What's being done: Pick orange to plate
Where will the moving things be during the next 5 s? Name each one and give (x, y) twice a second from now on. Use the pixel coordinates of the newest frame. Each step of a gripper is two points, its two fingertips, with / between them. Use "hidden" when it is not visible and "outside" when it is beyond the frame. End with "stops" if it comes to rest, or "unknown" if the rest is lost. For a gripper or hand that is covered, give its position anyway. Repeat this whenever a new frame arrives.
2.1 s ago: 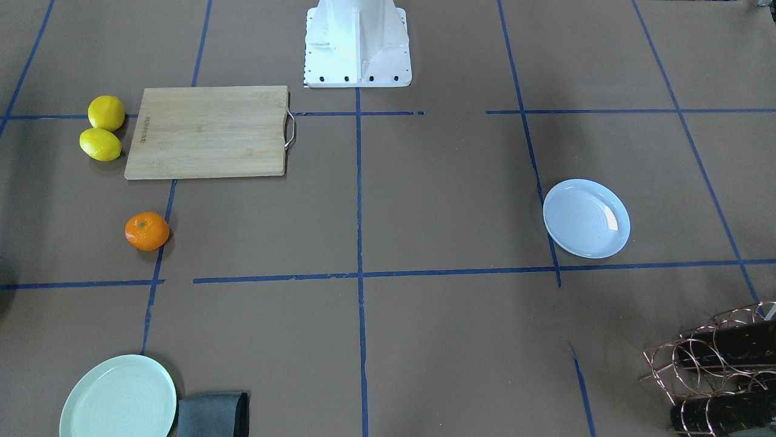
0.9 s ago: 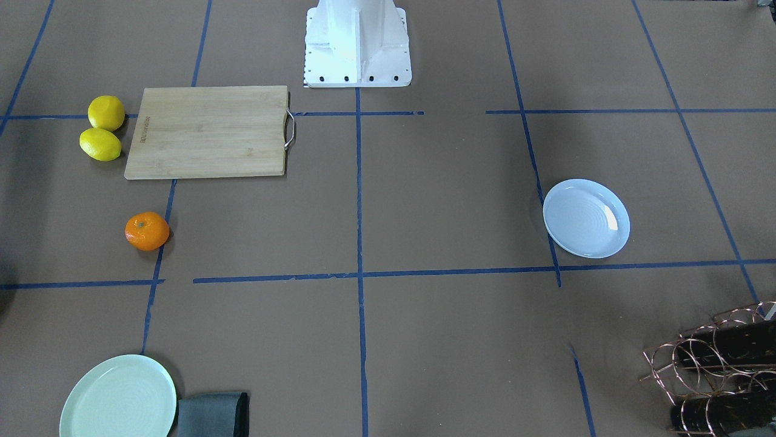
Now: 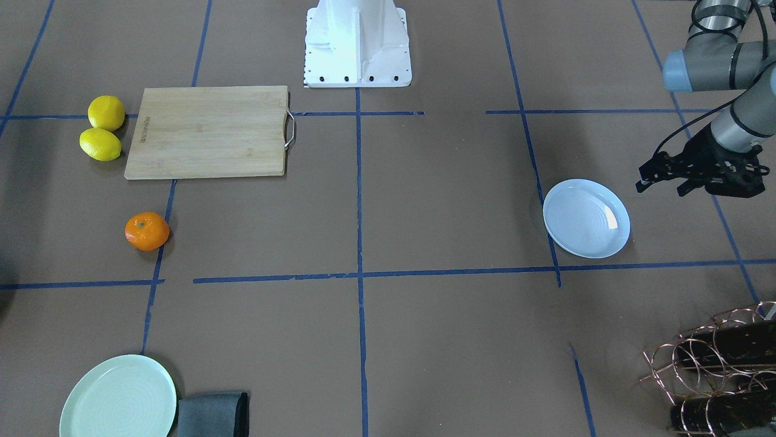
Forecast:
pale blue plate: (586, 218) (586, 218) (551, 212) (509, 204) (445, 200) (358, 200) stops
robot's left gripper: (675, 194)/(637, 190) (640, 204)/(606, 201) (625, 208)/(603, 206) (582, 201)/(581, 201) (468, 195)/(467, 194) (400, 198)/(399, 198) (404, 203)/(387, 201) (416, 204)/(378, 200) stops
robot's right gripper: outside outside outside outside outside outside outside (91, 226)/(45, 236) (166, 231)/(121, 235) stops

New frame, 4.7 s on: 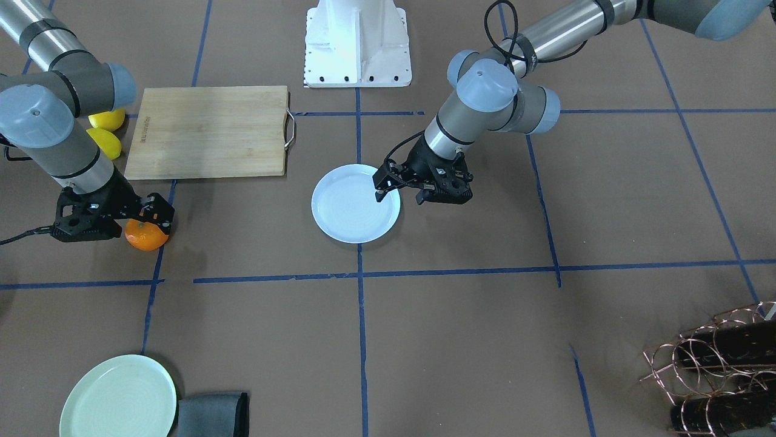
orange: (147, 231) (148, 231) (164, 229) (190, 225) (280, 205) (359, 188) (360, 191) (358, 195) (355, 199) stops
robot's left gripper: (416, 202)/(379, 198) (415, 200)/(378, 196) (414, 199)/(377, 196) (427, 193)/(387, 185) (493, 182)/(455, 170) (502, 180)/(466, 168) (503, 181)/(466, 170) (502, 181)/(466, 170) (503, 183)/(467, 173) (512, 189)/(476, 179) (594, 194)/(555, 180)
robot's right gripper: (168, 232)/(123, 235) (173, 229)/(129, 232) (176, 230)/(133, 233) (213, 225)/(178, 227) (326, 194)/(294, 196) (378, 190)/(346, 190) (376, 196)/(344, 195) (371, 202)/(339, 200) (373, 199)/(333, 197) (313, 160)/(270, 161) (162, 166)/(113, 168)

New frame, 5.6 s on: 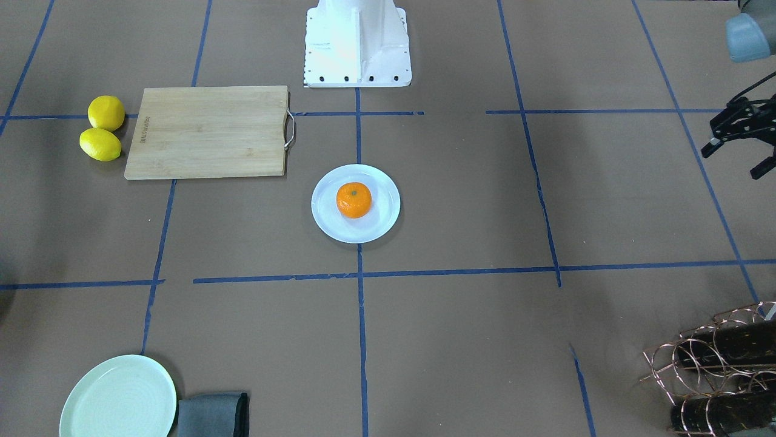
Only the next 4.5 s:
robot's left gripper: (748, 176)/(703, 156) outside/(765, 139) outside/(769, 136) outside/(763, 123) outside/(763, 128) outside/(763, 128) outside/(764, 131) outside/(758, 133) stops

